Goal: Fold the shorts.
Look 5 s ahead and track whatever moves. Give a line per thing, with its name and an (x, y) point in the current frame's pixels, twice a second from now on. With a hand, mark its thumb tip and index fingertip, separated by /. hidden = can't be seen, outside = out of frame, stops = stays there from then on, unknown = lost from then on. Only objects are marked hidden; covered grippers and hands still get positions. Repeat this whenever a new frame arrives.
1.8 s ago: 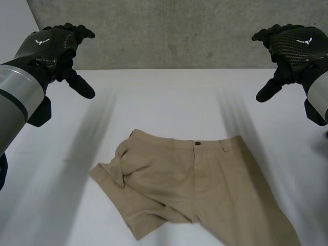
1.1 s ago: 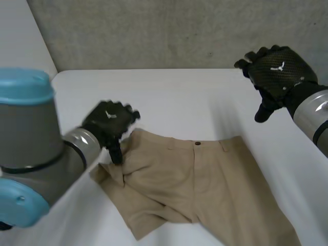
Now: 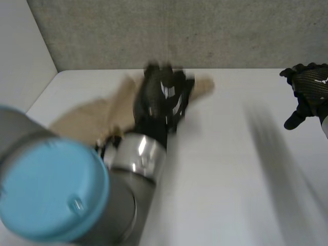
khaki shorts: (120, 113) (133, 139) (136, 145) (136, 145) (134, 130) (148, 147) (170, 89) (160, 103) (164, 130) (172, 150) (172, 150)
left robot hand: (173, 130)/(192, 81) (142, 135)/(162, 83) (125, 124)/(145, 70) (100, 134)/(116, 82) (100, 128)/(117, 79) (137, 142)/(153, 113) (93, 42)/(103, 29) (79, 27)/(90, 17) (104, 54)/(114, 26) (127, 97)/(137, 52) (120, 179)/(133, 135)
right robot hand: (287, 127)/(281, 74) (247, 166)/(228, 117) (232, 149)/(216, 100) (187, 144)/(173, 104) (188, 121)/(177, 101) (208, 131)/(197, 115) (258, 50)/(258, 32) (268, 30)/(265, 11) (251, 64)/(243, 35) (237, 112)/(224, 74) (247, 170)/(227, 138)

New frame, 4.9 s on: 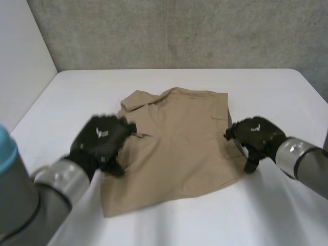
khaki shorts: (172, 150) (172, 149) (171, 149) (172, 149) (173, 150) (173, 149) (171, 147) (155, 155) (153, 166) (152, 166) (147, 155)
left robot hand: (121, 173)/(135, 129) (118, 201)/(128, 163) (119, 218)/(127, 183) (122, 218)/(130, 184) (125, 218)/(133, 186) (124, 216)/(132, 186) (112, 187)/(120, 163) (65, 140)/(74, 123) (92, 148)/(100, 131) (91, 133)/(97, 117) (88, 135)/(94, 118)
right robot hand: (249, 171)/(227, 136) (243, 169)/(230, 148) (240, 168)/(233, 155) (243, 168)/(236, 154) (246, 167)/(239, 154) (246, 168)/(239, 155) (254, 163)/(246, 149) (291, 140)/(279, 120) (219, 203)/(204, 165) (202, 228)/(189, 200) (213, 179)/(204, 161)

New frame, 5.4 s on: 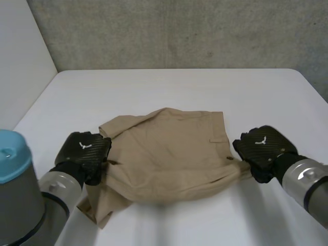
khaki shorts: (161, 160) (179, 63) (188, 124) (195, 149) (196, 160) (197, 147) (199, 130) (198, 132) (197, 133) (208, 134) (206, 139)
left robot hand: (101, 170)/(108, 150) outside (118, 182)/(127, 161) (108, 164)/(116, 147) (123, 173)/(131, 155) (133, 134)/(140, 116) (142, 107)/(149, 85) (140, 125)/(150, 93) (137, 144)/(151, 101) (135, 150)/(149, 106) (126, 144)/(139, 96)
right robot hand: (252, 168)/(239, 152) outside (254, 147)/(245, 128) (289, 155)/(277, 138) (279, 166)/(267, 149) (270, 144)/(262, 126) (265, 119)/(259, 99) (265, 139)/(258, 115) (265, 160)/(258, 130) (289, 139)/(286, 127) (225, 109)/(212, 92)

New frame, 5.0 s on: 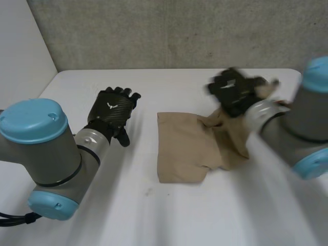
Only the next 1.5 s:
khaki shorts: (206, 139) (183, 140) (184, 147) (185, 149)
left robot hand: (126, 144)/(139, 96) (124, 111)/(133, 59) (161, 114)/(170, 65) (161, 156)/(168, 114)
right robot hand: (225, 109)/(212, 92) (184, 142)/(165, 99) (213, 127)/(202, 85) (209, 151)/(199, 115)

